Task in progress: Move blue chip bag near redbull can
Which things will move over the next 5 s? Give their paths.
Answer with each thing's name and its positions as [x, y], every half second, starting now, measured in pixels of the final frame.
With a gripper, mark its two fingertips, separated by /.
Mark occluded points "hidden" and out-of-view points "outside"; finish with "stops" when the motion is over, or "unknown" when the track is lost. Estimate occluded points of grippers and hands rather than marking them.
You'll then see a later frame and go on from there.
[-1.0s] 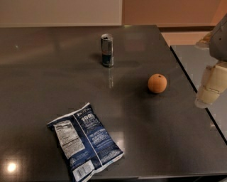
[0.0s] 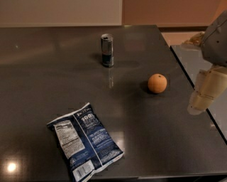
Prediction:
blue chip bag: [84, 140] [84, 140] [84, 140] [84, 140] [84, 140] [84, 140] [84, 140] [83, 137] [81, 128] [86, 112] [93, 93]
robot gripper: [181, 46]/[192, 113] [152, 56]/[170, 126] [122, 68]/[143, 138] [105, 82]/[126, 147] [94, 95]/[114, 157] [93, 102]/[112, 161] [91, 108]/[111, 166] [93, 113]/[108, 157] [98, 116]/[104, 137] [104, 102]/[107, 116] [111, 85]/[114, 97]

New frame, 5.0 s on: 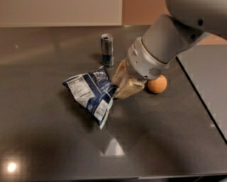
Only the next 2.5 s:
blue chip bag: [93, 93] [101, 78] [107, 73] [111, 72] [114, 71] [114, 76]
robot gripper: [111, 85]/[114, 97] [118, 70]/[120, 81] [123, 66]/[124, 76] [125, 65]/[126, 74] [127, 64]/[128, 73] [129, 52]/[131, 85]

